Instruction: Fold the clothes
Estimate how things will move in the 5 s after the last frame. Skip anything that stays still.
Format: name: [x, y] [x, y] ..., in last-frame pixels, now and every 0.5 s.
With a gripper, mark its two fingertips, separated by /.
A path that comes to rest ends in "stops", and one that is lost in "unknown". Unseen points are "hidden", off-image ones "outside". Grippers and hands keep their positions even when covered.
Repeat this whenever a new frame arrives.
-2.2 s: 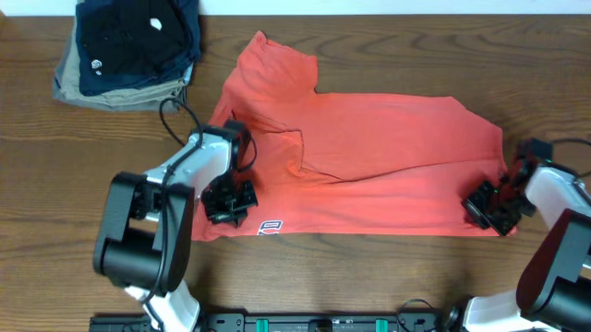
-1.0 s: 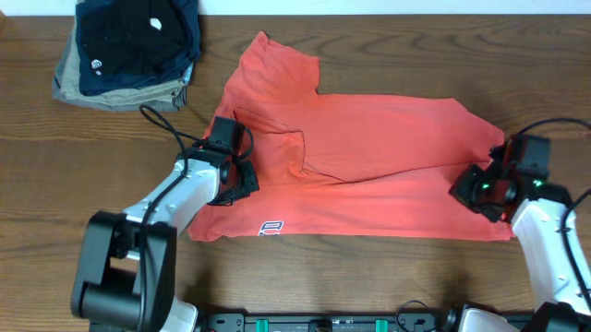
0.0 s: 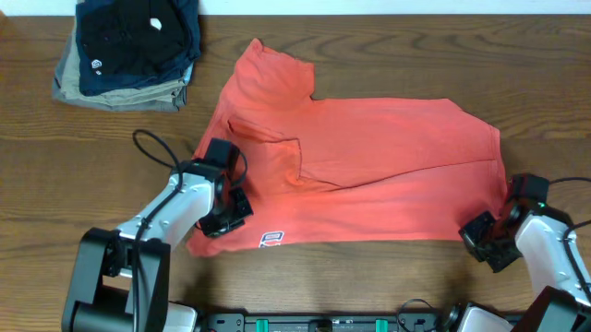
red t-shirt: [343, 164] [337, 173] [336, 174] [336, 174] [340, 181] [344, 189] stops
robot's left gripper: [238, 224]/[239, 224] [230, 236]/[235, 234] [229, 216]/[248, 208] [226, 219]/[252, 209] [220, 221]/[259, 206] [228, 204]/[267, 193] [217, 85]/[259, 81] [228, 70]/[264, 73] [235, 78]/[268, 82] [251, 84]/[254, 84] [251, 87]/[254, 87]
robot's right gripper: [471, 249]/[471, 249] [499, 230]/[499, 230] [502, 199]/[502, 199] [481, 216]/[481, 216] [486, 236]/[486, 236] [508, 258]/[508, 258] [474, 188]/[503, 220] [447, 188]/[481, 210] [447, 187]/[483, 209] [458, 168]/[494, 187] [477, 125]/[513, 145]

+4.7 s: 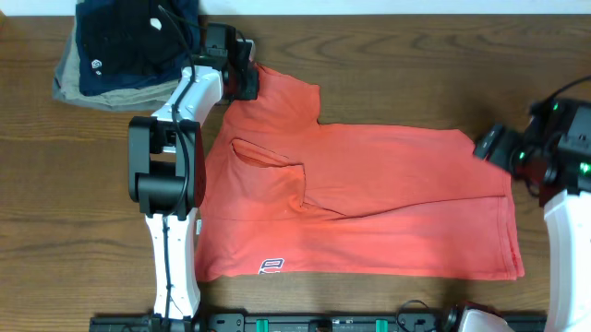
red t-shirt: [346, 192] [346, 192] [347, 193] [348, 197] [350, 201] [351, 207] [353, 218] [355, 223] [352, 226] [347, 230] [347, 230]
robot's left gripper: [251, 84]/[254, 85] [251, 87]/[254, 87] [251, 87]/[254, 87] [253, 94]/[254, 94] [248, 94]/[249, 94] [238, 140]/[239, 140] [232, 169]/[233, 169] [227, 211]/[228, 211] [227, 232]/[228, 232] [213, 241]/[240, 239] [225, 193]/[248, 194]
robot's right gripper: [480, 133]/[519, 153] [473, 131]/[508, 149] [465, 149]/[497, 163] [483, 156]/[483, 156] [487, 162]/[487, 162] [490, 173]/[490, 173] [496, 180]/[496, 180] [501, 187]/[501, 187] [499, 209]/[499, 209] [475, 209]/[511, 231] [468, 203]/[501, 225]

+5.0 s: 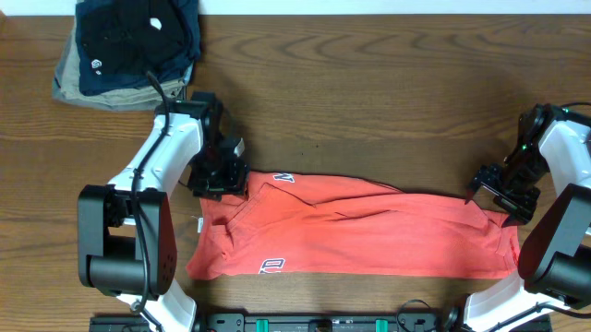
robot's left gripper: [225, 193]/[248, 194] [257, 179]/[278, 187] [263, 187]/[278, 193] [265, 202]/[266, 202] [255, 227]/[256, 227] [228, 224]/[266, 230] stops
robot's right gripper: [468, 203]/[501, 225] [462, 200]/[496, 221] [459, 200]/[493, 219] [458, 200]/[492, 220] [458, 200]/[493, 220] [456, 199]/[493, 220] [451, 198]/[483, 217] [466, 205]/[466, 205] [480, 180]/[480, 180] [480, 213]/[481, 214] [438, 212]/[485, 229]

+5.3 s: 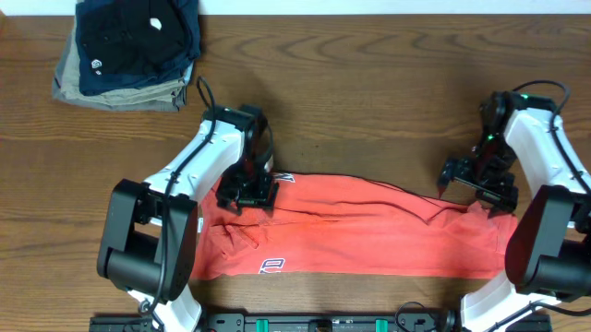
red t-shirt: [347, 230] [347, 230] [347, 230] [347, 230] [347, 230] [347, 230] [347, 230] [337, 231] [301, 226] [277, 224] [271, 223]
robot's left gripper: [246, 209]/[273, 213] [272, 205]/[290, 211] [248, 216]/[249, 216] [230, 216]/[231, 216] [226, 217]/[236, 217] [273, 211]/[277, 212] [277, 226]/[277, 226] [258, 231]/[259, 231] [231, 223]/[232, 222] [186, 213]/[187, 212] [218, 198]/[219, 198]
robot's right gripper: [444, 195]/[488, 215] [462, 220]/[475, 228] [499, 221]/[499, 221] [491, 236]/[498, 240] [468, 213]/[510, 242] [462, 206]/[486, 225] [469, 234]/[469, 234] [505, 231]/[505, 231] [503, 221]/[511, 228] [440, 186]/[475, 208] [387, 209]/[417, 219]

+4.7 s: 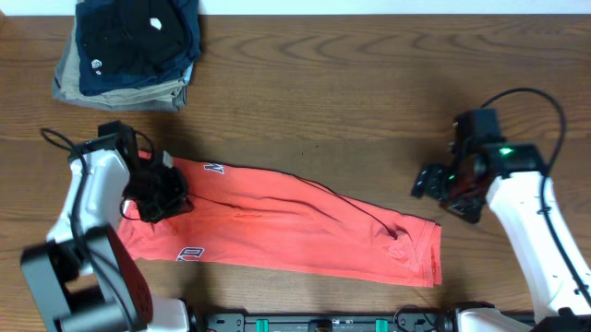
robot's left gripper: [191, 203]/[192, 203] [239, 199]/[242, 199] [267, 205]/[272, 205] [266, 209]/[271, 209] [265, 210]/[270, 210] [265, 210]/[269, 210] [264, 211]/[269, 211] [263, 212]/[268, 212] [262, 215]/[265, 215] [250, 212]/[259, 213] [233, 208]/[273, 210]
robot's right gripper: [414, 192]/[448, 209] [379, 223]/[406, 232] [384, 230]/[408, 239] [398, 242]/[400, 243] [414, 245]/[414, 245] [425, 233]/[425, 233] [427, 190]/[427, 190] [422, 242]/[422, 242] [398, 258]/[438, 270] [395, 229]/[440, 245] [415, 221]/[456, 242]

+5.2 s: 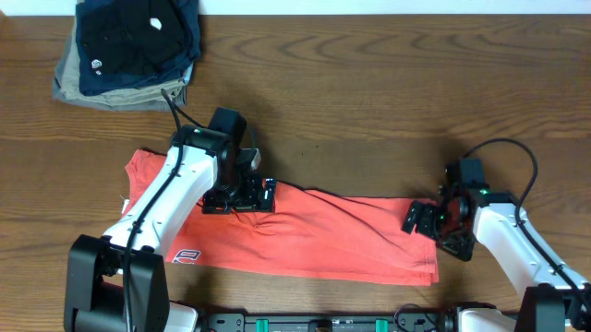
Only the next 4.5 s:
red t-shirt: [275, 226] [275, 226] [275, 226] [284, 223] [301, 219] [318, 214] [322, 212] [316, 213] [310, 213] [307, 213]
robot's right gripper: [403, 229]/[442, 248] [405, 227]/[442, 250] [404, 230]/[434, 252] [416, 245]/[416, 245] [481, 192]/[481, 192] [467, 184]/[467, 184] [411, 189]/[411, 189] [377, 199]/[378, 200] [353, 202]/[365, 206] [369, 184]/[403, 193]

